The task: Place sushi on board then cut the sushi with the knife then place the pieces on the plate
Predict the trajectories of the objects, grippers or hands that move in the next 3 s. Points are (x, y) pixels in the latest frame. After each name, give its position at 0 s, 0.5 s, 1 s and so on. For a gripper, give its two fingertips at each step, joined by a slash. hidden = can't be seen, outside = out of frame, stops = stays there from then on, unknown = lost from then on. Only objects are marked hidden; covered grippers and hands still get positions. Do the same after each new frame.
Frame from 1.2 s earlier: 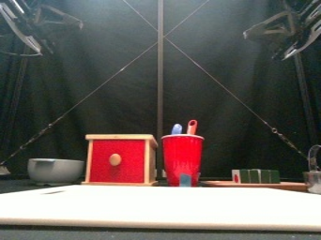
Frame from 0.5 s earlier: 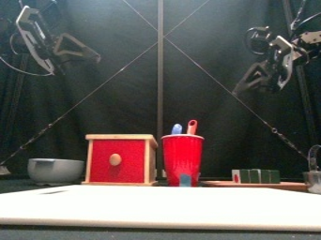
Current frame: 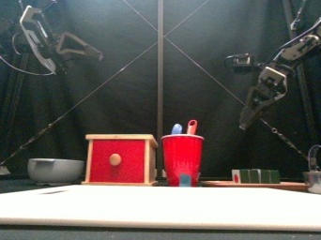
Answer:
green toy sushi roll: (256, 176) (256, 176) (256, 176) (254, 171) (251, 161) (249, 152) (247, 144)
robot's left gripper: (93, 53)/(92, 52) (98, 64)/(98, 64) (99, 66)/(99, 66) stops
robot's right gripper: (241, 113)/(242, 121) (252, 144)/(248, 143) (253, 156)/(246, 158) (255, 170)/(247, 171) (254, 167)/(250, 169) (243, 138)/(247, 147) (236, 125)/(249, 138)

